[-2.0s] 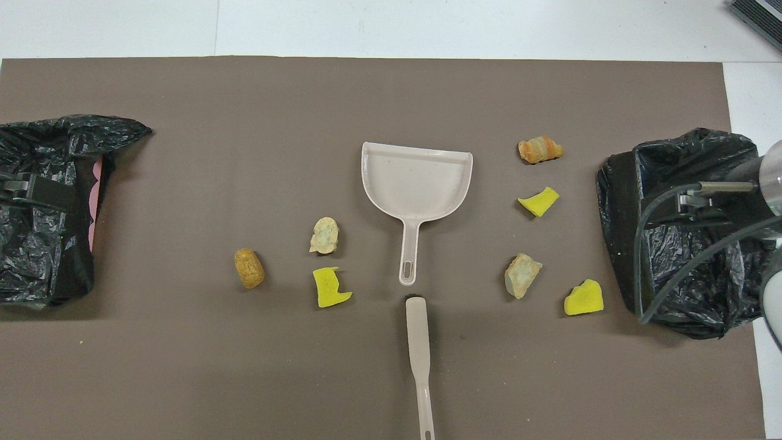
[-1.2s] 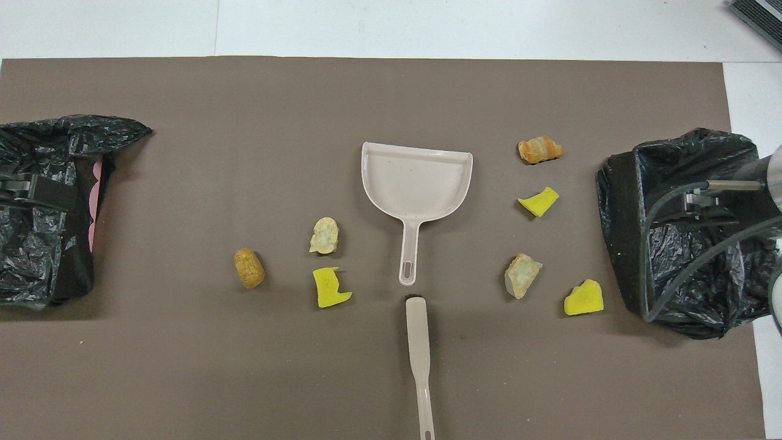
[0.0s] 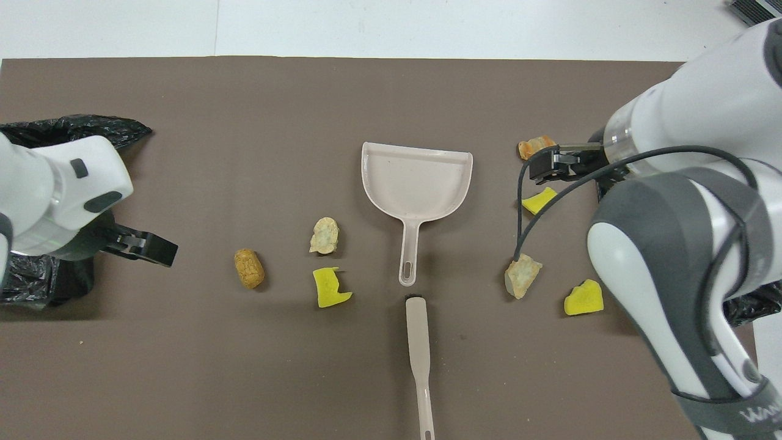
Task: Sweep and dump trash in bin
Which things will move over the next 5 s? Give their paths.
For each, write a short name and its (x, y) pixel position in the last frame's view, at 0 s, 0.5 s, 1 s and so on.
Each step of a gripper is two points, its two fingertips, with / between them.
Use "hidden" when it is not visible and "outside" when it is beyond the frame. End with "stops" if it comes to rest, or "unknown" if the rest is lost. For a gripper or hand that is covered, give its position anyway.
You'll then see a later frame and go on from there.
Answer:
beige dustpan: (415, 193) (415, 193) (415, 193) (415, 193) (415, 193) (417, 192) (422, 180) (420, 163) (433, 178) (442, 211) (445, 246)
beige hand brush: (420, 367) (420, 367) (420, 367) (420, 367) (420, 367) (420, 367) (420, 367) (421, 366) (414, 361) (362, 335) (296, 290)
robot's left gripper: (167, 256)/(106, 243) (246, 306)/(195, 284) (301, 331)/(259, 309) (371, 372)/(326, 356) (413, 404)/(366, 394) (447, 408)/(398, 403) (448, 407)/(400, 403) (438, 404)/(412, 402) (426, 398)/(412, 398) (371, 365)/(357, 367) (312, 317)/(298, 320)
robot's right gripper: (600, 179)/(540, 177) (519, 188)/(464, 185) (474, 205)/(423, 200) (429, 236)/(383, 231) (432, 244)/(388, 239) (421, 247)/(404, 245) (434, 233)/(419, 232) (468, 209)/(455, 219) (499, 193)/(493, 208) (509, 203)/(509, 218) (510, 230)/(511, 245)

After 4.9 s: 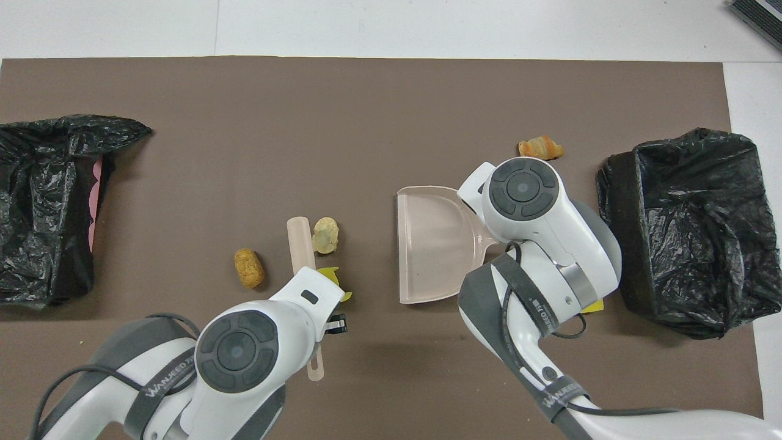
beige dustpan: (448, 243) (430, 258) (417, 270) (413, 278) (412, 281) (412, 281) (412, 281) (412, 280) (413, 274) (420, 268) (450, 245)
beige hand brush: (307, 293) (240, 273) (201, 269) (227, 284) (296, 295) (364, 300) (390, 309) (389, 325) (367, 295) (359, 291) (325, 288)
brown oval bread roll: (249, 268) (249, 268) (249, 268) (264, 269) (316, 270) (382, 267) (412, 265) (412, 265) (411, 259) (418, 253) (449, 232)
small pale pastry piece: (324, 236) (324, 236) (324, 236) (324, 236) (336, 233) (364, 227) (383, 230) (391, 238) (391, 232) (399, 225) (431, 203)
notched yellow sponge piece: (330, 287) (330, 287) (330, 287) (330, 287) (351, 298) (389, 310) (402, 313) (399, 320) (370, 290) (388, 285) (418, 263)
robot's left gripper: (321, 324)/(307, 327) (253, 299)/(239, 301) (196, 296)/(181, 298) (234, 314)/(221, 316) (301, 321)/(288, 323) (388, 329)/(376, 331) (402, 338)/(390, 339) (402, 356)/(388, 357) (382, 325)/(368, 328) (382, 321)/(368, 325) (334, 312)/(320, 316)
robot's right gripper: (512, 227)/(514, 242) (481, 248)/(483, 264) (479, 256)/(480, 272) (476, 265)/(477, 281) (475, 266)/(477, 281) (475, 266)/(477, 281) (476, 265)/(477, 280) (476, 265)/(478, 280) (475, 260)/(476, 275) (479, 257)/(480, 272) (510, 240)/(509, 255)

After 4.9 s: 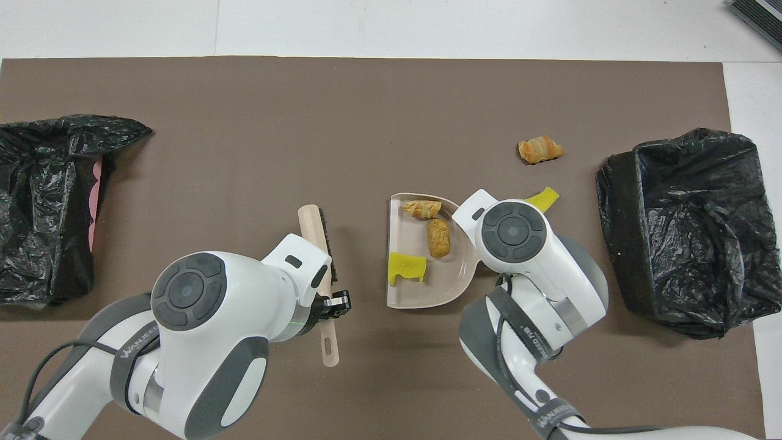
beige dustpan: (439, 251) (507, 219) (619, 214) (704, 213) (741, 220) (753, 229) (761, 233) (779, 233) (774, 225) (777, 221) (742, 201)
beige hand brush: (320, 280) (349, 328) (367, 344) (378, 353) stops
brown oval bread roll: (439, 237) (506, 204) (617, 199) (703, 198) (743, 208) (718, 229) (675, 244) stops
small pale pastry piece: (420, 209) (490, 172) (600, 165) (682, 165) (713, 178) (716, 201) (691, 203) (663, 192) (663, 193) (663, 193) hidden
notched yellow sponge piece: (407, 268) (474, 240) (596, 241) (688, 244) (731, 250) (742, 260) (746, 266) (764, 266) (744, 264) (714, 274) hidden
robot's left gripper: (336, 308)/(323, 312) (359, 353)/(345, 356) (384, 385)/(370, 387) (384, 345)/(340, 356) (334, 269)/(288, 288) (247, 219)/(195, 227) (159, 197)/(103, 198) (101, 190)/(39, 189) (81, 202)/(15, 200) (72, 219)/(3, 217) (69, 226)/outside
robot's right gripper: (501, 245)/(501, 260) (575, 212)/(575, 229) (697, 191)/(698, 209) outside outside outside outside outside outside outside outside

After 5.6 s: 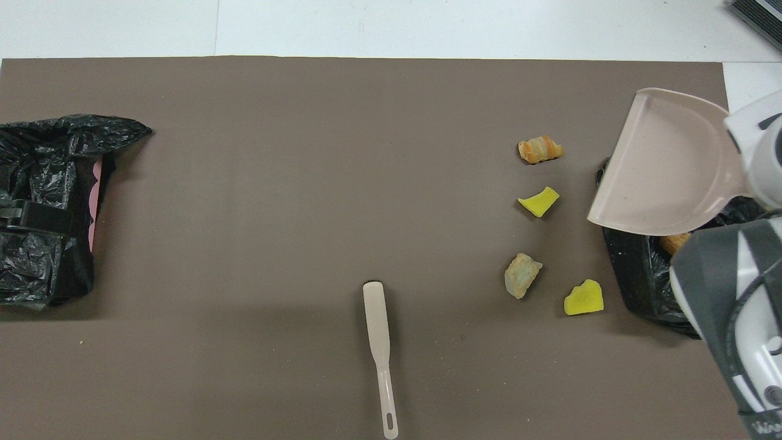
beige dustpan: (679, 167) (554, 155) (472, 143) (420, 152) (389, 162) (377, 170) stops
robot's left gripper: (71, 227)/(2, 225) (73, 228)/(4, 225) (77, 231)/(8, 227) (80, 234)/(11, 230) (84, 235)/(17, 232) (89, 234)/(23, 231) (136, 225)/(74, 217) (206, 210)/(151, 201) (292, 203)/(242, 197) (358, 215)/(310, 213) (382, 219)/(335, 218)
robot's right gripper: outside (632, 203)/(617, 217) (519, 203)/(501, 209) (437, 213)/(420, 214) (395, 219)/(380, 219) (384, 228)/(369, 228) (392, 220)/(355, 220) (419, 248)/(367, 250) (417, 341)/(366, 347) (418, 397)/(372, 404) (406, 406)/(371, 410)

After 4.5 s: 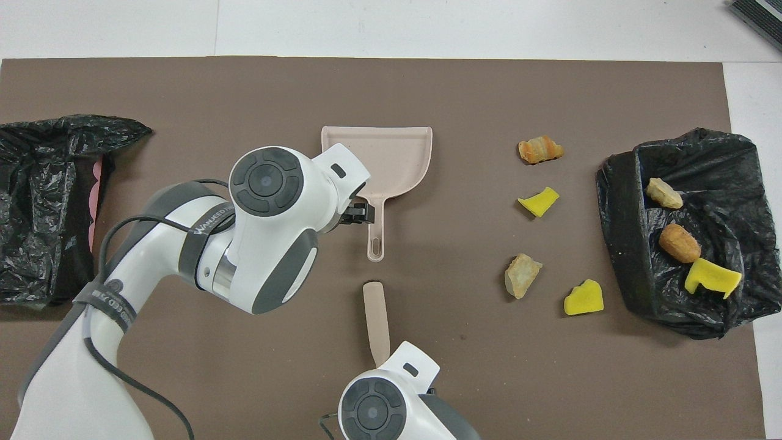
beige dustpan: (376, 172) (376, 172) (376, 172) (375, 171) (361, 161) (331, 137) (310, 174) (325, 215) (365, 252) (384, 258) (389, 257)
beige hand brush: (380, 353) (380, 353) (381, 353) (391, 353) (439, 347) (499, 343) (552, 359) (582, 362) (581, 347) (532, 323) (453, 311)
pastry chunk with pale underside: (522, 275) (522, 275) (522, 275) (522, 275) (522, 275) (522, 275) (522, 275) (522, 275) (522, 275) (494, 270) (421, 253)
rounded yellow sponge piece: (584, 298) (584, 298) (584, 298) (584, 298) (584, 298) (584, 298) (584, 298) (584, 298) (576, 294) (518, 273) (441, 262)
robot's left gripper: (358, 215)/(310, 213) (381, 219)/(334, 218) (394, 220)/(359, 220) (384, 223)/(367, 224) (364, 211)/(349, 211) (300, 190)/(286, 183) (244, 199)/(236, 186) (256, 228)/(255, 213) (299, 256)/(299, 241) (320, 268)/(318, 253) (327, 274)/(324, 259)
robot's right gripper: (418, 397)/(372, 404) (407, 406)/(371, 410) (393, 412)/(379, 413) (394, 413)/(380, 413) (443, 413)/(428, 411) (489, 403)/(475, 396) (545, 410)/(531, 402) (574, 432)/(560, 423) (571, 406)/(558, 398) (534, 379)/(520, 375) (453, 363)/(440, 360)

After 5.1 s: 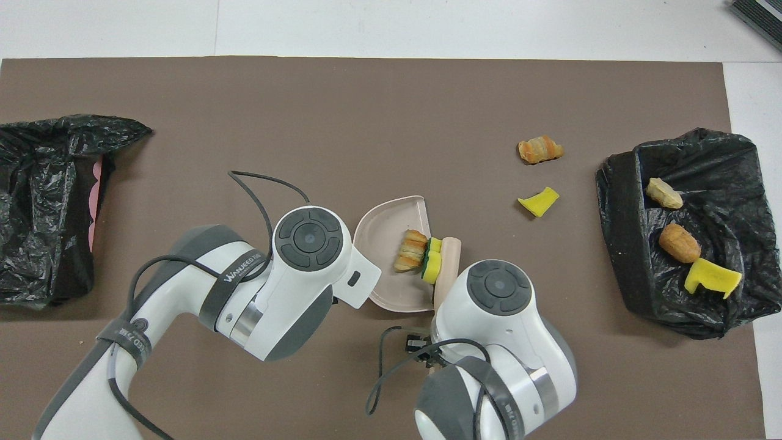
beige dustpan: (390, 257) (390, 254) (391, 252) (392, 250) (392, 246) (392, 243) (394, 243) (398, 243) stops
beige hand brush: (442, 309) (426, 299) (458, 254) (519, 219) (568, 187) (593, 174) (560, 199) (492, 231) (458, 258) (451, 275) (464, 255)
pastry chunk with pale underside: (411, 251) (384, 247) (384, 246) (385, 244) (384, 239) (384, 237) (385, 238) (390, 239) stops
rounded yellow sponge piece: (431, 260) (398, 261) (425, 224) (455, 196) (455, 196) (455, 196) (449, 198) (428, 206) (411, 211) (406, 211) (404, 210)
triangular yellow sponge piece: (539, 202) (539, 202) (539, 202) hidden (539, 202) (539, 202) (521, 208) (461, 229) (433, 244) (428, 250) (426, 251)
striped mini croissant: (540, 149) (540, 149) (540, 149) (540, 149) (540, 149) (539, 149) (518, 157) (455, 182) (432, 196) stops
robot's left gripper: (327, 274)/(324, 259) (328, 272)/(325, 256) (329, 271)/(326, 256) (331, 272)/(327, 257) (333, 273)/(327, 258) (336, 274)/(329, 260) (337, 276)/(330, 262) (342, 277)/(335, 263) stops
robot's right gripper: (445, 364)/(431, 362) (437, 360)/(423, 361) (478, 306)/(464, 307) (537, 267)/(523, 269) (597, 229)/(583, 233) (621, 215)/(608, 219) (594, 238)/(581, 243) (511, 272)/(498, 275) (486, 309)/(473, 313) (482, 334)/(468, 337) (488, 324)/(473, 328)

